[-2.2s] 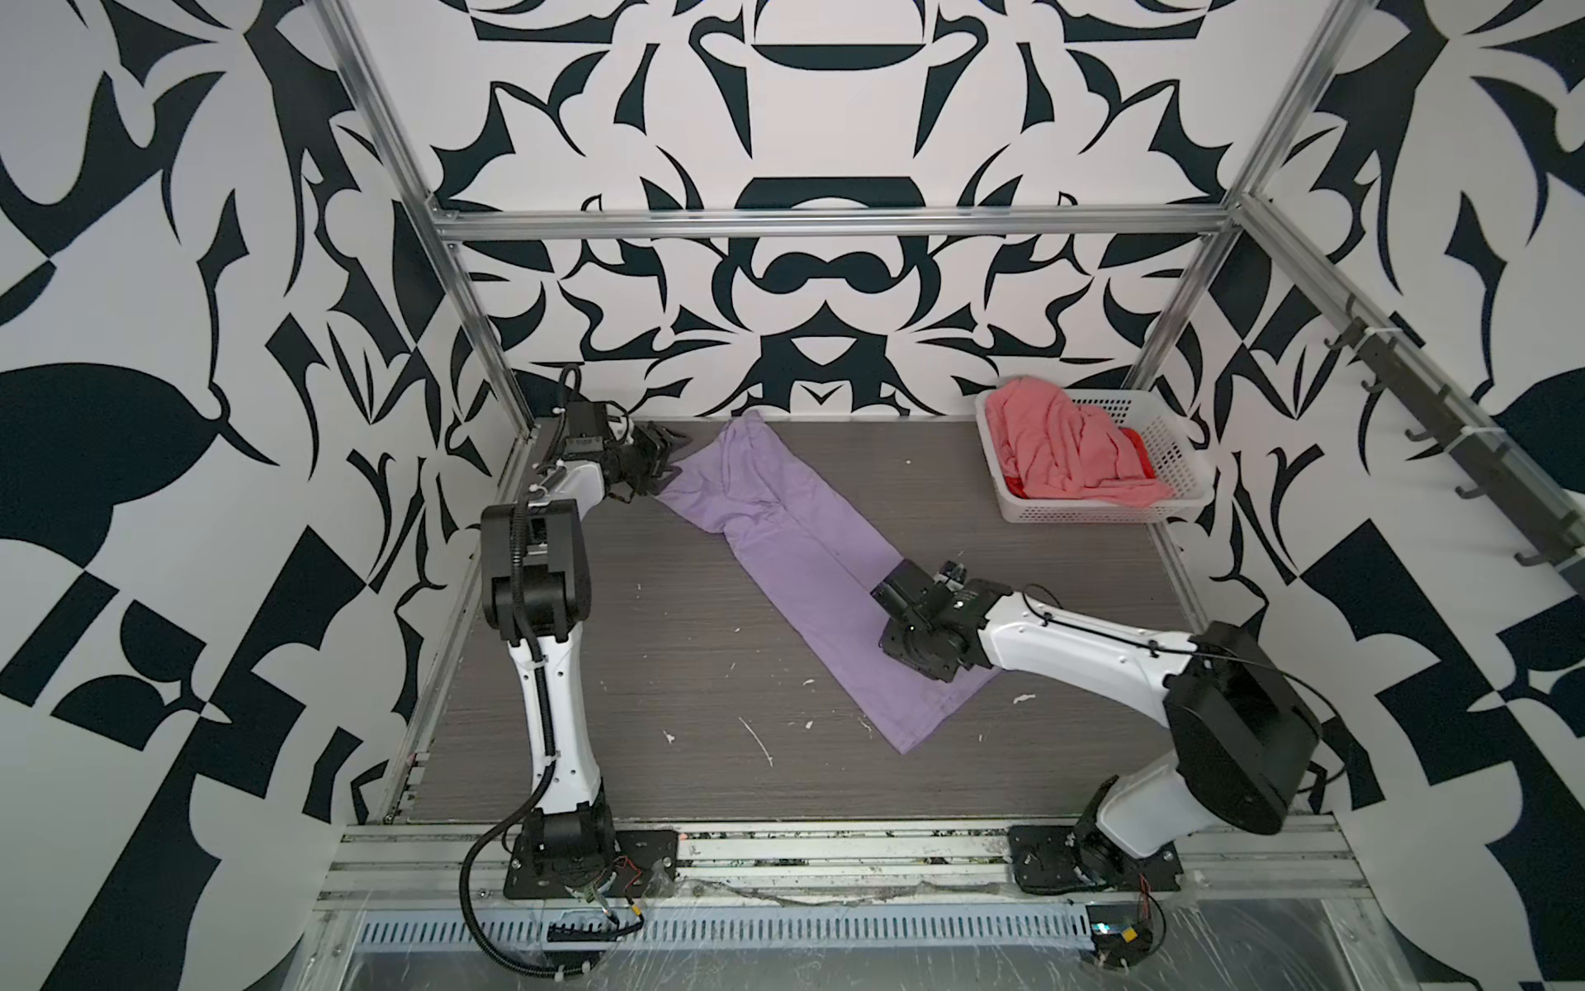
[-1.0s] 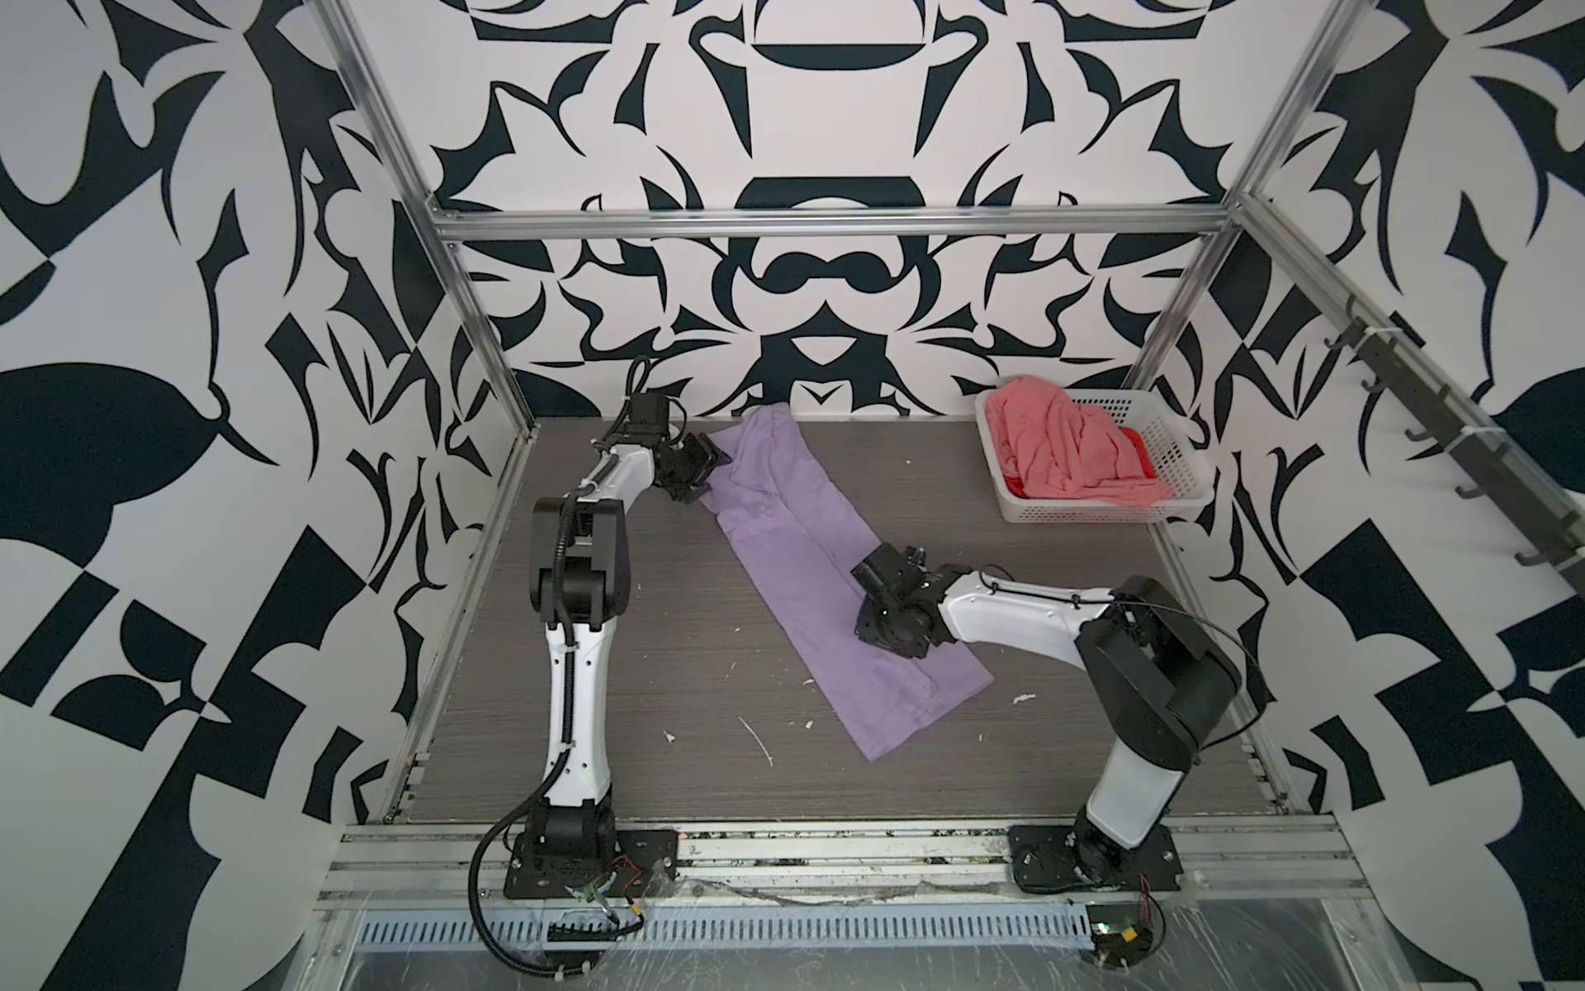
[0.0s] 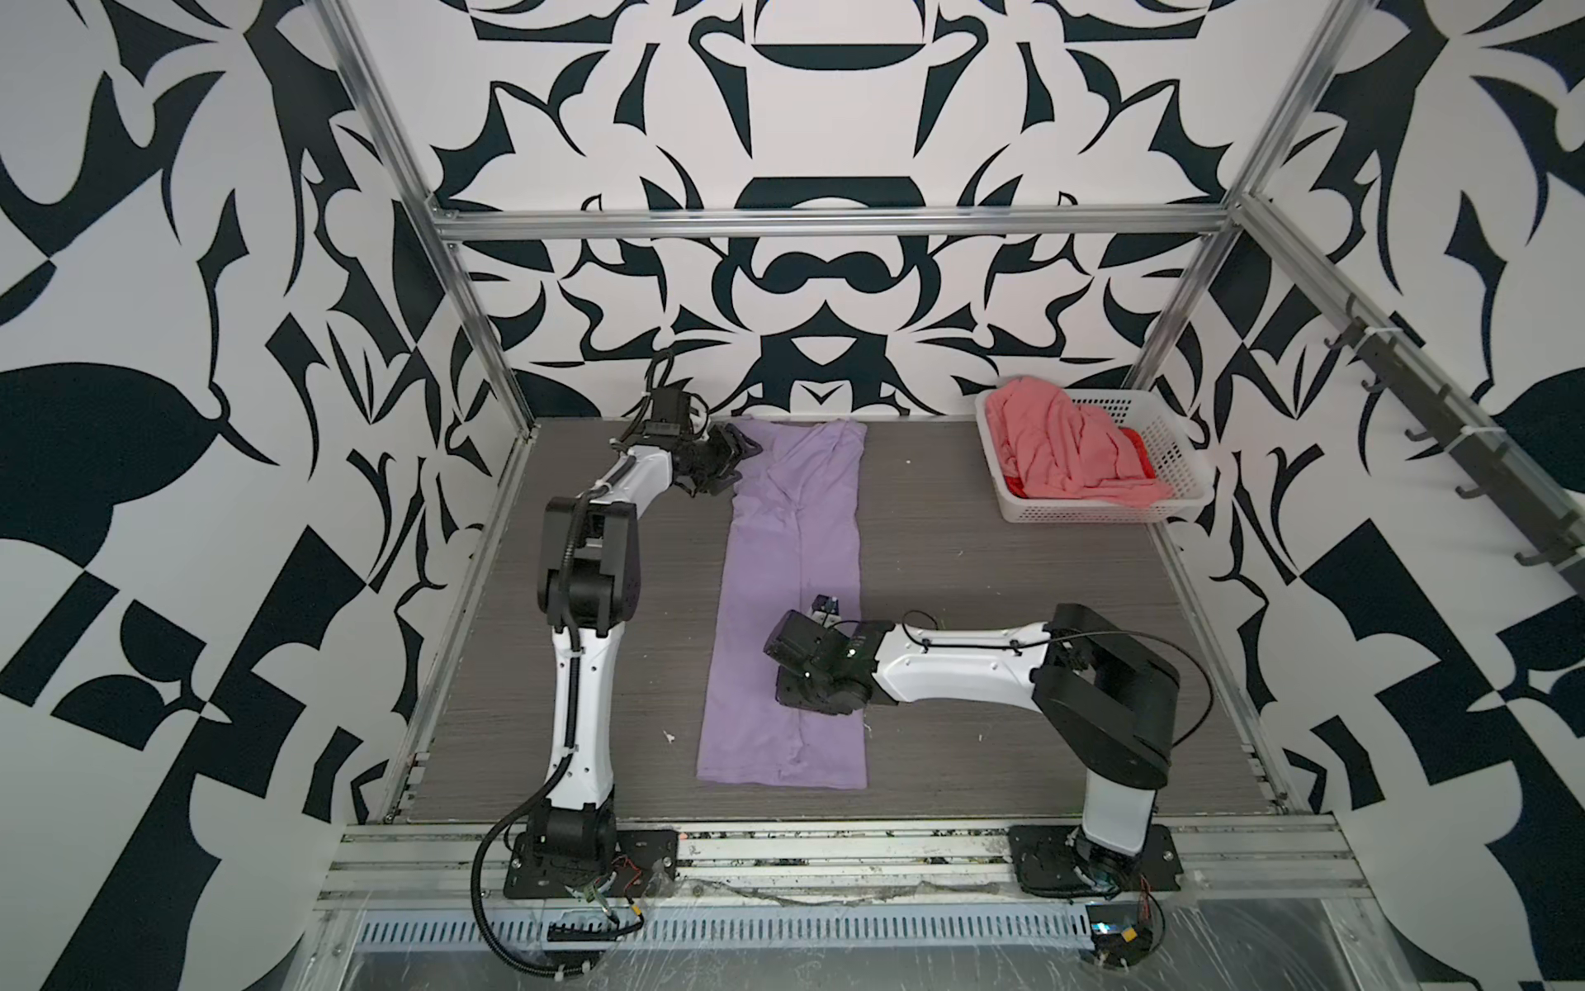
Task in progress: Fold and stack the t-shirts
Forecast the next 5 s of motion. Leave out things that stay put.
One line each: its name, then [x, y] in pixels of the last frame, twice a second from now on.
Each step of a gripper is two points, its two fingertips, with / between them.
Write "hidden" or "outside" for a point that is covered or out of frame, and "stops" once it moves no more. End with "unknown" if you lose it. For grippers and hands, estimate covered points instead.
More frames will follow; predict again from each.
robot's left gripper: [740, 472]/[760, 447] [699, 522]/[725, 495] [688, 673]/[723, 646] [681, 773]/[717, 745] [695, 786]/[723, 766] [716, 775]/[718, 773] [717, 773]/[718, 772] [718, 771]/[719, 771] [717, 774]/[718, 773] [722, 771]/[722, 770] [739, 680]/[740, 680]
robot's right gripper: [784, 689]/[806, 693] [801, 696]/[824, 696] [854, 705]/[879, 708] [839, 739]/[871, 743] [871, 752]/[910, 762] [856, 764]/[879, 771] [842, 769]/[851, 771] [858, 770]/[878, 776] [862, 771]/[870, 774] [853, 774]/[854, 774] [863, 702]/[864, 702]

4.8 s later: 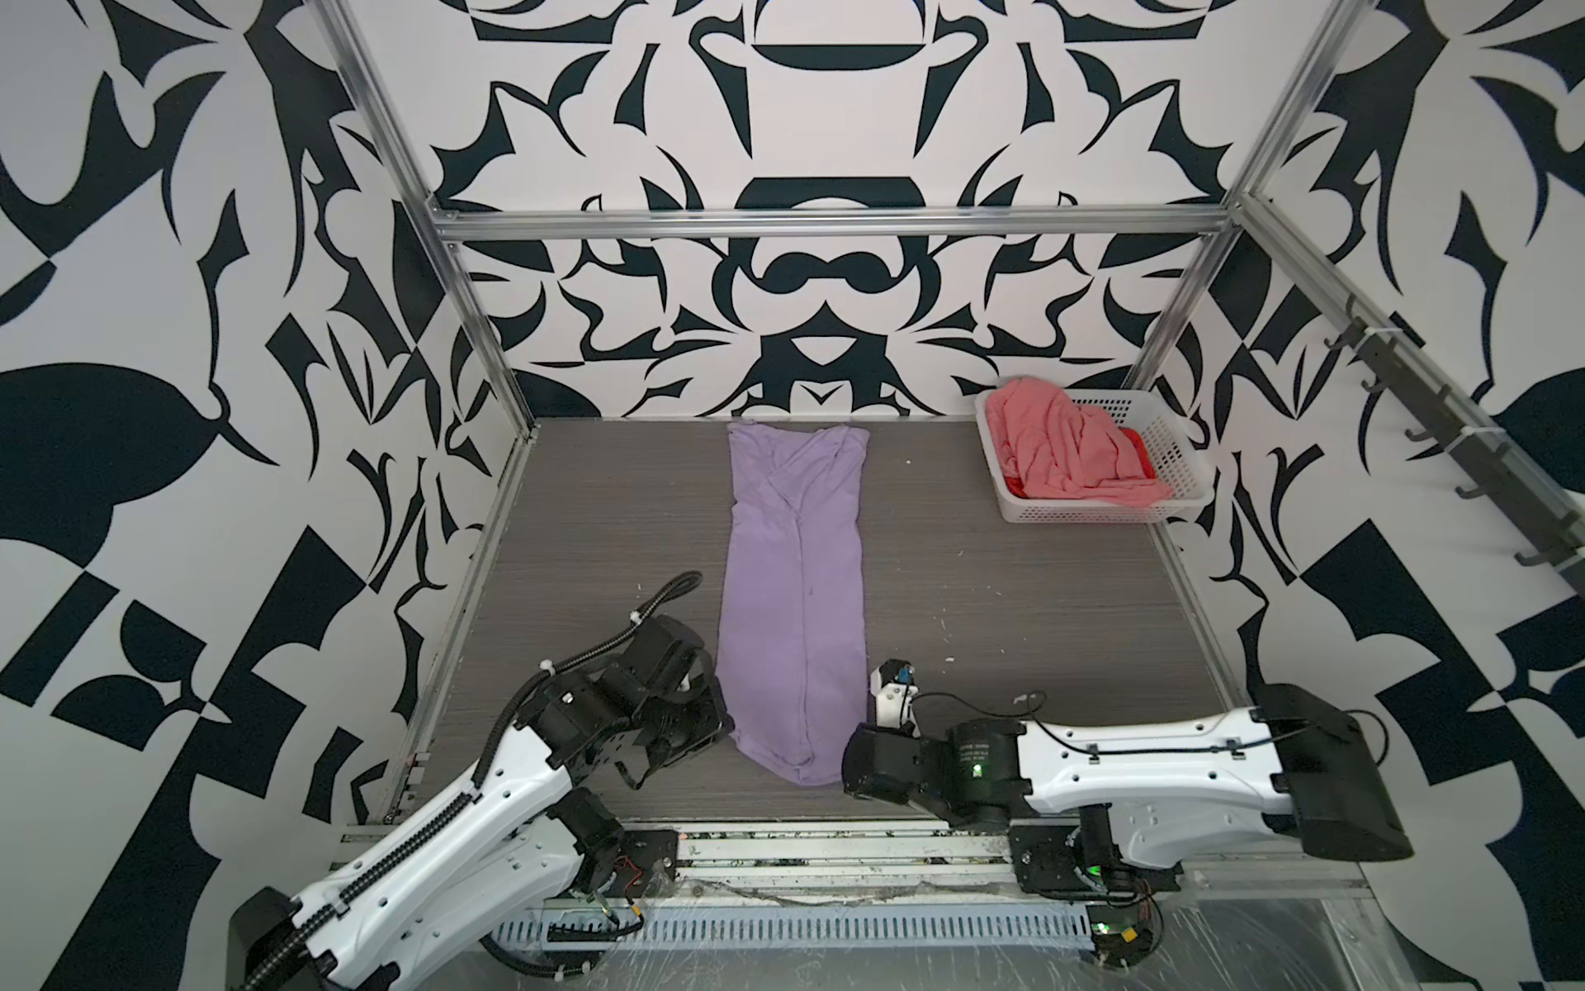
purple t-shirt: [795, 607] [795, 562] [793, 543] [790, 533] [790, 533] [790, 533] [792, 533] [793, 533] [795, 533] [784, 565] [780, 590]
robot's left gripper: [730, 727]/[731, 727] [733, 607]/[734, 606] [741, 531]/[742, 530] [730, 517]/[740, 508] [706, 496]/[721, 477] [691, 594]/[714, 569] [696, 654]/[724, 624] [717, 634]/[735, 610] [725, 622]/[726, 621] [722, 678]/[723, 677] [715, 667]/[716, 666]
robot's right gripper: [855, 755]/[856, 755] [864, 624]/[865, 624] [847, 553]/[848, 553] [842, 530]/[845, 531] [854, 492]/[875, 505] [845, 593]/[874, 609] [832, 618]/[860, 640] [829, 614]/[847, 634] [842, 626]/[843, 626] [851, 659]/[852, 660] [835, 658]/[836, 658]

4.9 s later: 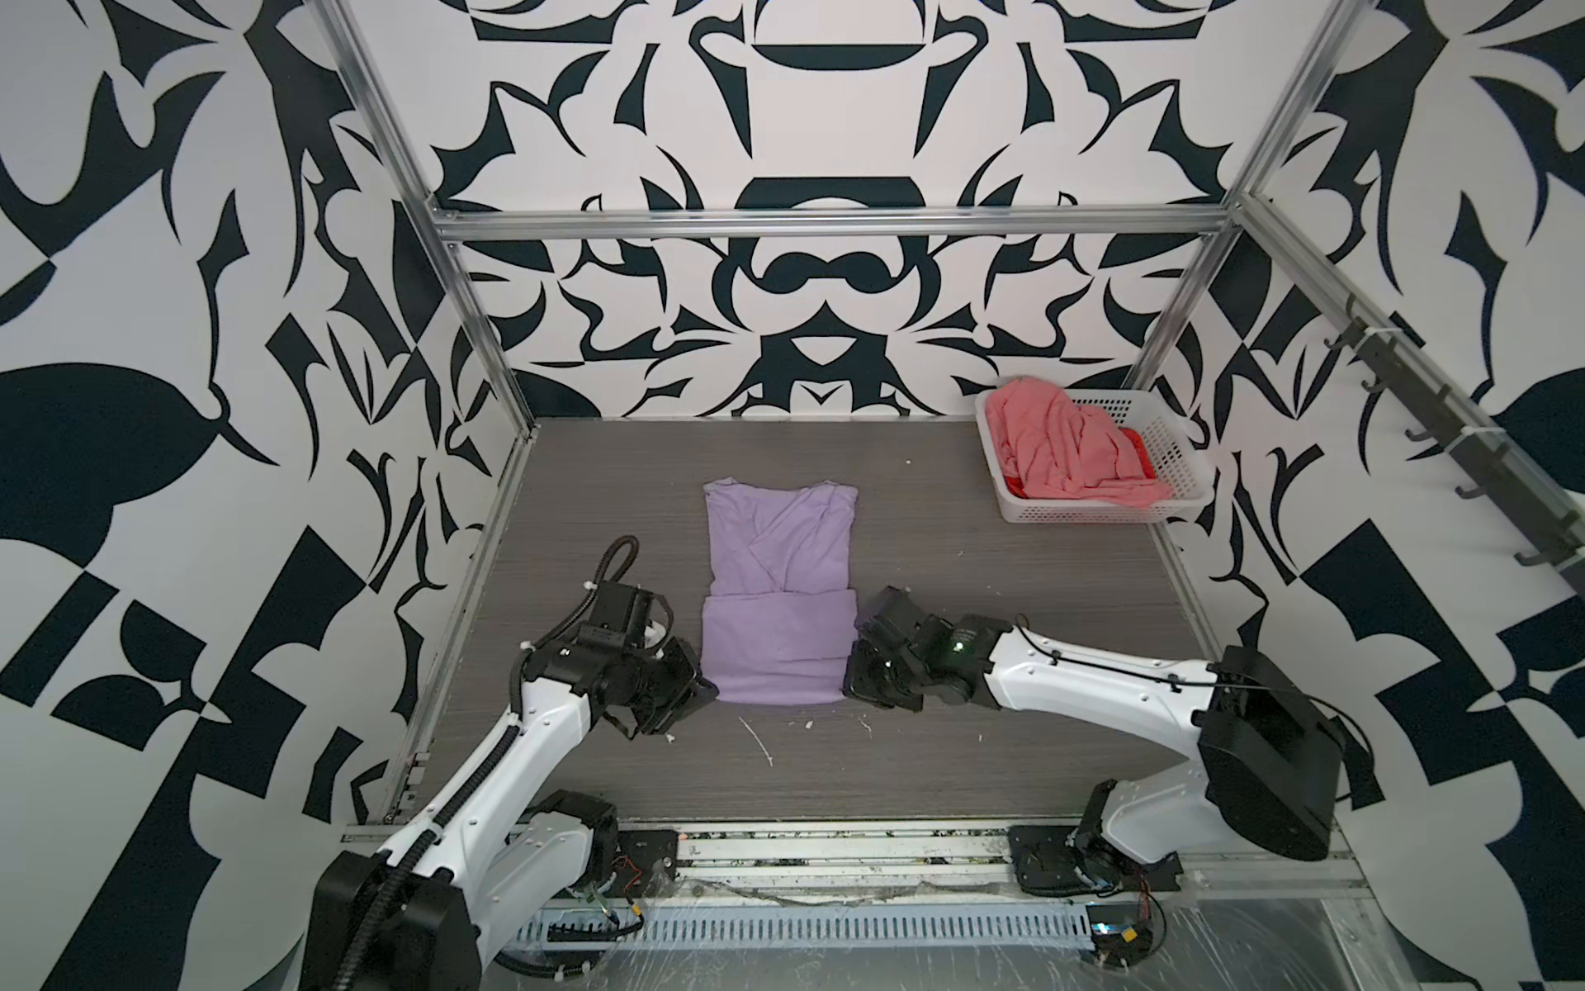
purple t-shirt: [780, 597] [780, 562] [780, 545] [779, 530] [778, 525] [778, 525] [778, 525] [780, 526] [785, 527] [790, 528] [922, 610]
robot's left gripper: [714, 693]/[715, 692] [728, 549]/[729, 548] [726, 483]/[727, 483] [727, 468]/[727, 467] [693, 473]/[705, 449] [698, 485]/[724, 455] [719, 490]/[752, 458] [711, 507]/[747, 477] [695, 516]/[744, 503] [734, 534]/[783, 529] [852, 608]/[906, 617]
robot's right gripper: [849, 684]/[849, 684] [822, 562]/[822, 562] [826, 496]/[827, 496] [827, 494]/[828, 495] [840, 459]/[856, 473] [794, 468]/[814, 476] [813, 477]/[834, 483] [834, 488]/[856, 492] [828, 450]/[870, 459] [892, 486]/[943, 497] [976, 526]/[1033, 537]

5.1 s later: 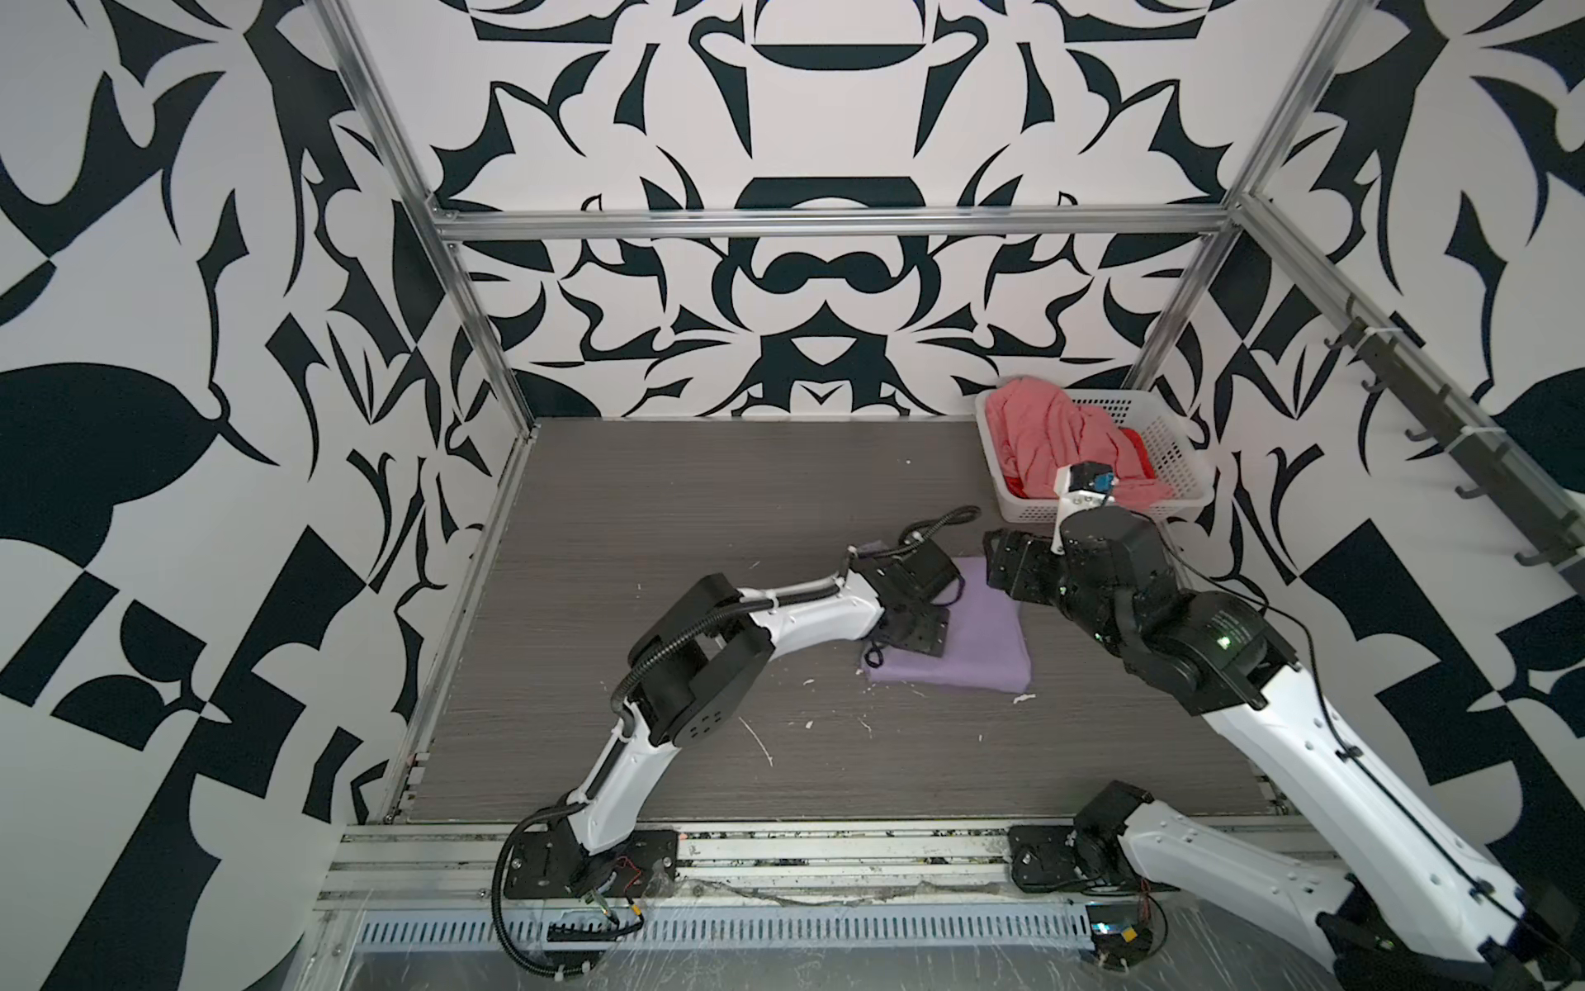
purple t-shirt: [948, 627] [1000, 657] [998, 657] [1000, 657] [1010, 661] [1020, 666] [1020, 666] [1020, 666] [1093, 683] [1141, 701] [1154, 709]
robot's left gripper: [879, 629]/[935, 640] [906, 677]/[966, 670] [773, 633]/[834, 611] [735, 631]/[791, 601] [759, 622]/[815, 593] [769, 615]/[826, 587] [765, 587]/[823, 562] [763, 576]/[819, 550] [761, 574]/[817, 549] [761, 568]/[816, 542] [750, 562]/[804, 534]
robot's right gripper: [985, 536]/[1043, 546] [1016, 568]/[1081, 581] [942, 619]/[1008, 621] [910, 651]/[968, 645] [952, 672]/[1009, 663] [950, 644]/[1008, 643] [940, 590]/[988, 614] [961, 609]/[1000, 648] [1055, 623]/[1090, 670] [1090, 639]/[1130, 685] [1086, 641]/[1129, 685]

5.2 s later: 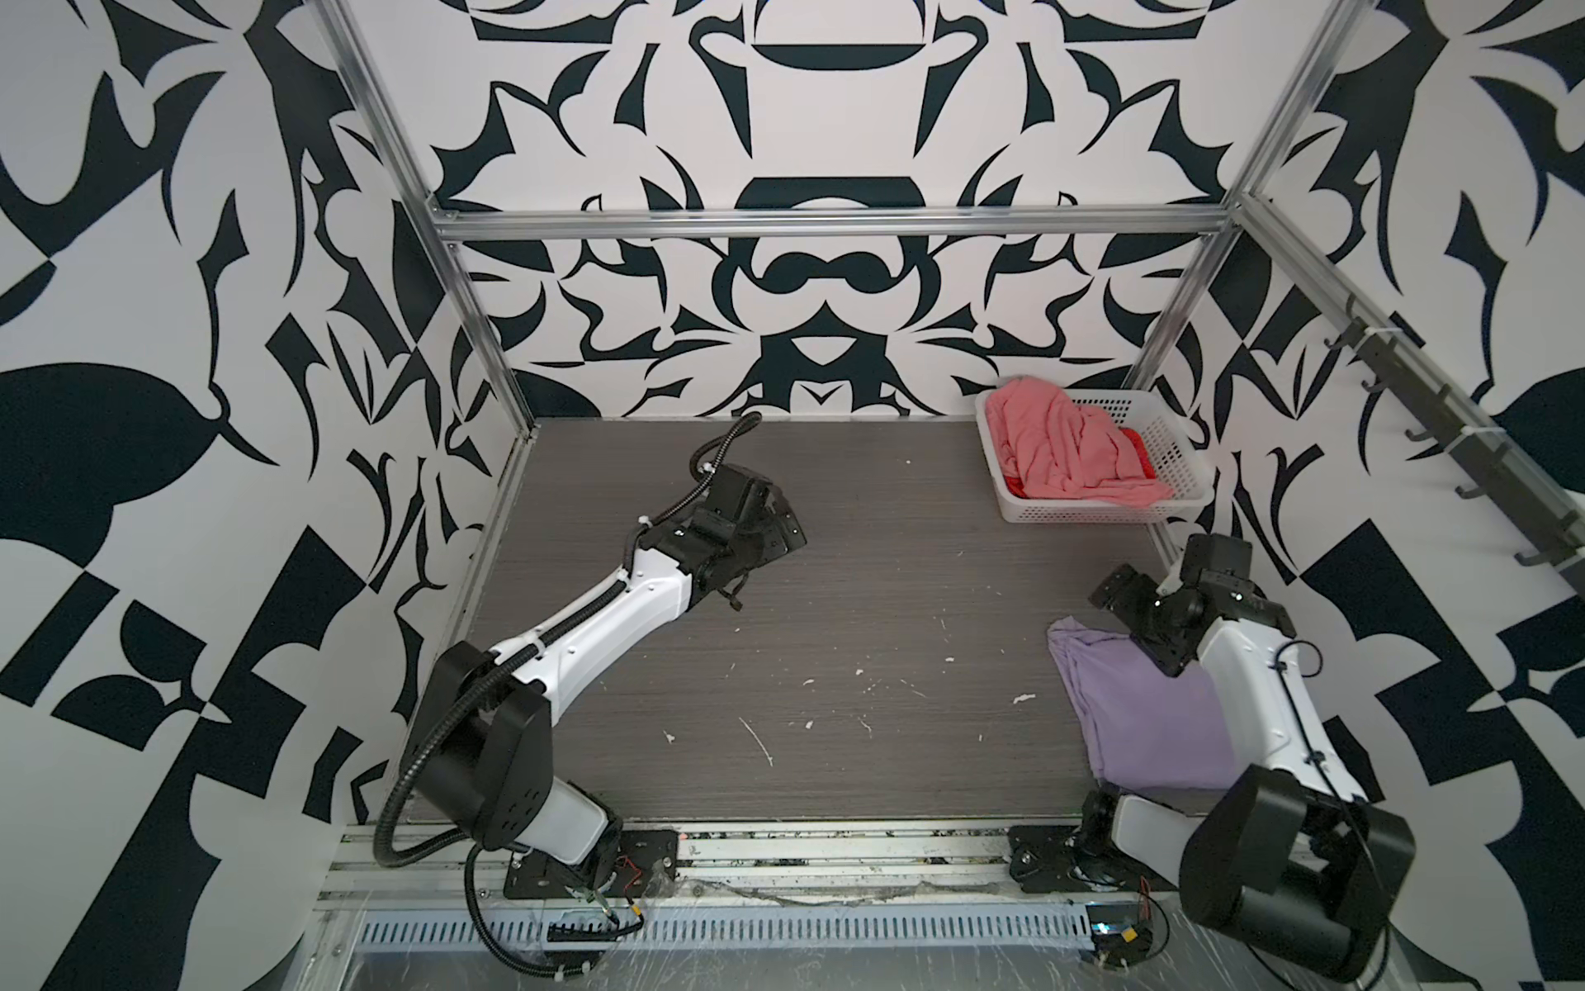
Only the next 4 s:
robot's left gripper: [739, 552]/[794, 524] [606, 513]/[666, 482] [539, 598]/[601, 570] [557, 585]/[617, 567] [555, 576]/[615, 557] stops
robot's right gripper: [1093, 594]/[1140, 641] [998, 498]/[1061, 512] [976, 522]/[1043, 529] [1031, 544]/[1100, 560] [1043, 581]/[1103, 597] [1013, 570]/[1075, 577] [1009, 568]/[1071, 574] stops

